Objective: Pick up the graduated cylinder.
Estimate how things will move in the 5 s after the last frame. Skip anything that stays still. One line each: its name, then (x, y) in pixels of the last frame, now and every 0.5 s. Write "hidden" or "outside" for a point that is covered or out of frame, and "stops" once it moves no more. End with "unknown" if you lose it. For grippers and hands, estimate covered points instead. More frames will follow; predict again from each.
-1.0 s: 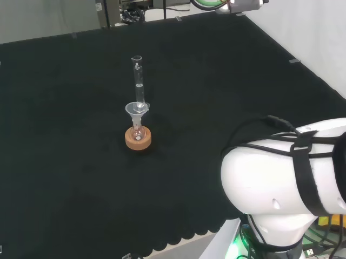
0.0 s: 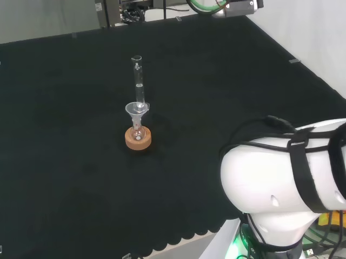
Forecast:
robot's hand: outside outside (187, 3) (177, 32) (177, 25) (170, 36) (164, 75) (156, 77) (152, 81) (145, 79) (140, 79)

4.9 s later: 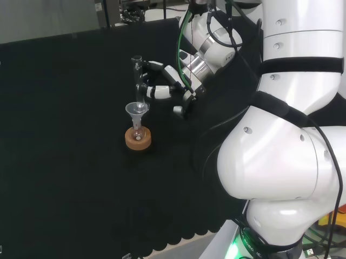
glass graduated cylinder: (139, 84) (139, 84) (139, 84) (139, 84) (139, 84) (139, 84) (140, 83) (145, 80) (150, 76) (158, 74) (168, 72)
robot's hand: (141, 79) (137, 80) (135, 81) (134, 82) (133, 83) (131, 80) (133, 81) (135, 82) (142, 78) (147, 74) (157, 70)

